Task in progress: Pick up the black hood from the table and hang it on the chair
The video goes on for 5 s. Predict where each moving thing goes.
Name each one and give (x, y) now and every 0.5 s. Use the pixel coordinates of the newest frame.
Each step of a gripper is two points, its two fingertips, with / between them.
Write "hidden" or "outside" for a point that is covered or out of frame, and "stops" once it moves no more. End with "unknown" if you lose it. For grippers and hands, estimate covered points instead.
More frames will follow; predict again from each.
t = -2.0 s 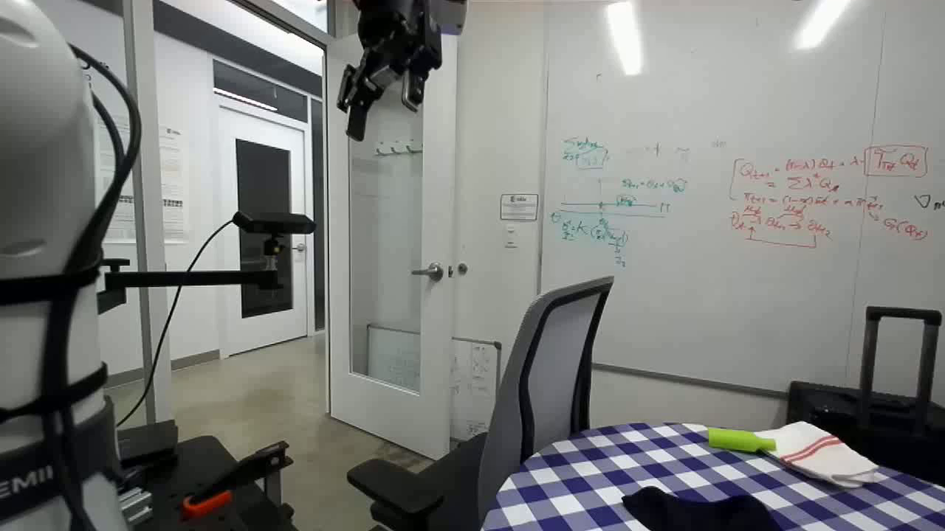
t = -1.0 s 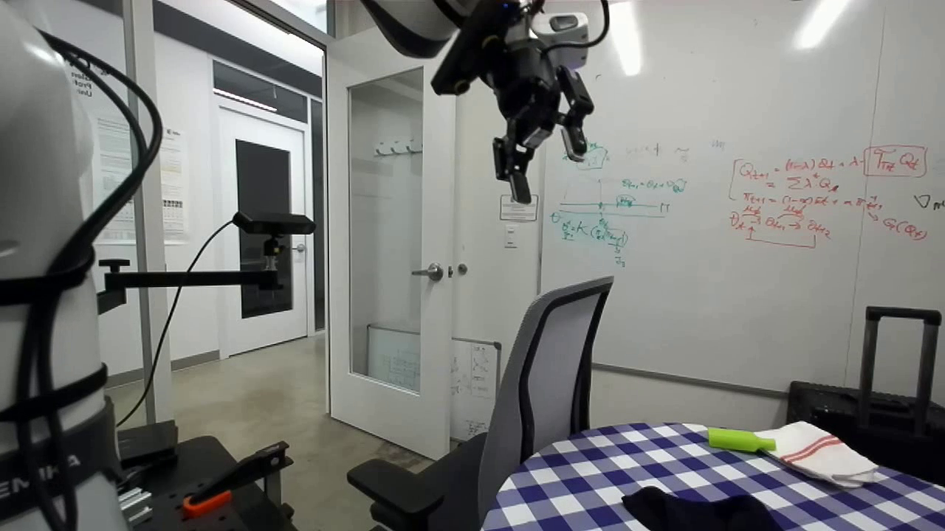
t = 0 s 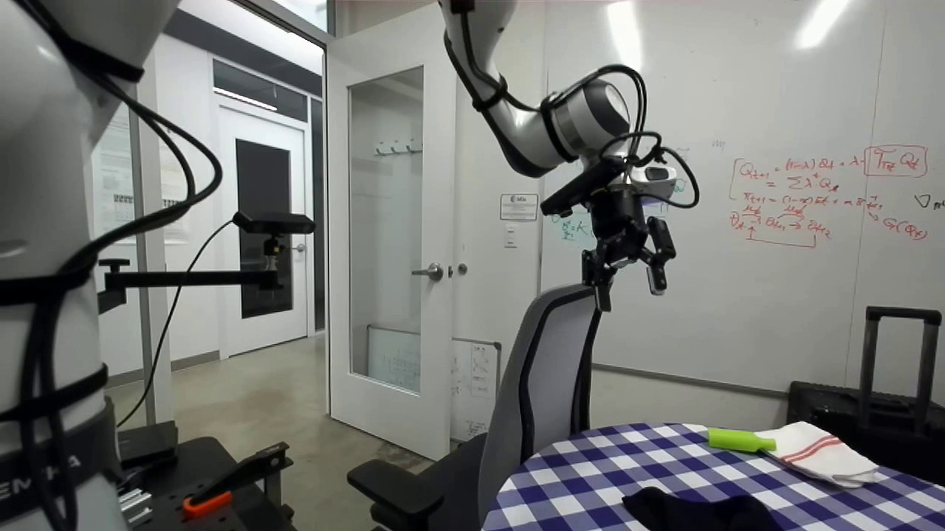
gripper: (659, 295)/(610, 311) (672, 319)/(624, 332) (678, 326)/(630, 339) (722, 374)/(678, 382) (722, 419)/(697, 425) (722, 438)/(707, 447) (729, 442)/(719, 451) (733, 447)/(724, 456) (716, 436)/(700, 428) (715, 453)/(691, 439) (694, 500)/(667, 485)

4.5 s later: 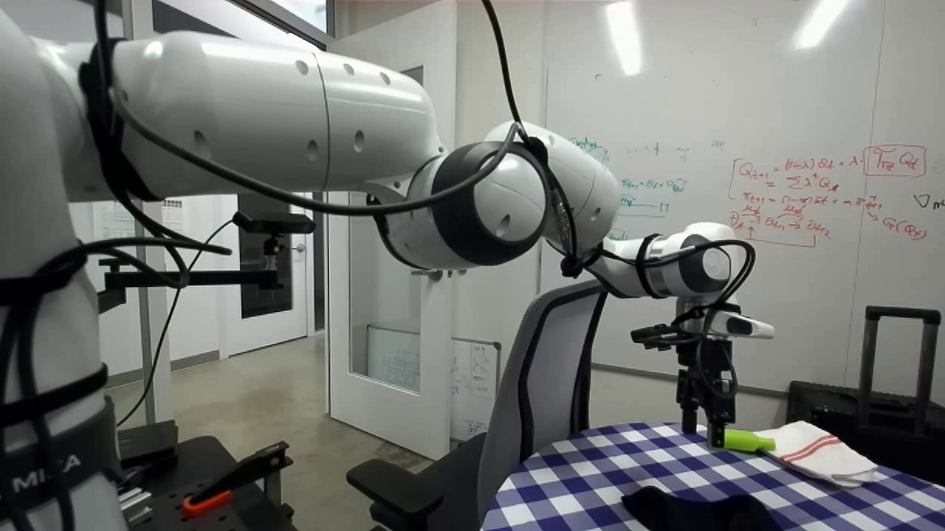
black hoodie: (703, 516) (703, 516) (703, 516) (703, 516) (703, 516) (703, 516) (703, 516) (703, 516) (705, 515) (723, 498) (728, 462)
gripper: (716, 451)/(692, 436) (695, 497)/(668, 482) (690, 530)/(661, 513) outside/(664, 522) outside outside/(700, 530) outside/(677, 525) outside outside (728, 468)/(727, 467) (750, 334)/(749, 334)

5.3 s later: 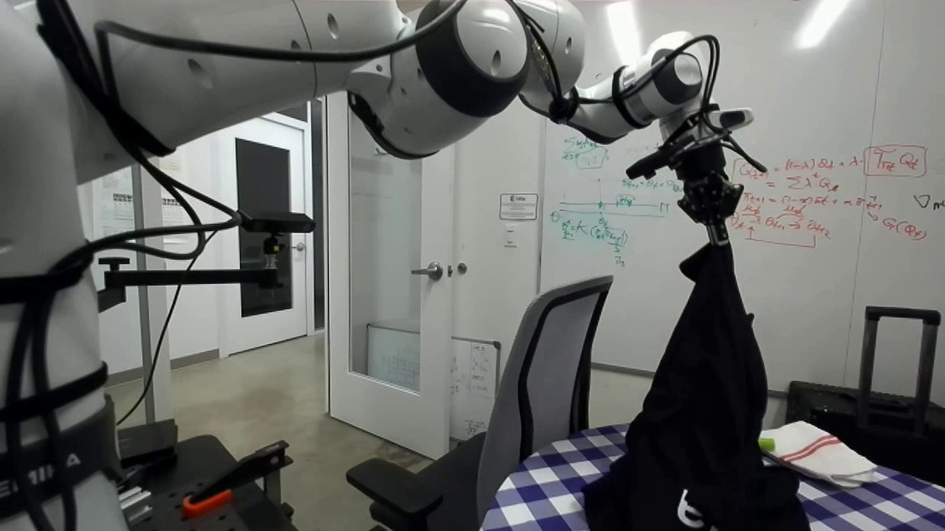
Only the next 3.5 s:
black hoodie: (701, 432) (671, 382) (640, 340) (614, 312) (605, 337) (596, 363) (598, 372) (598, 372)
gripper: (724, 246)/(723, 246) (675, 182)/(675, 183) (631, 135)/(630, 135) (565, 157)/(565, 157) (529, 229)/(529, 229) (509, 268)/(507, 270) (512, 270)/(492, 285) (562, 237)/(531, 260)

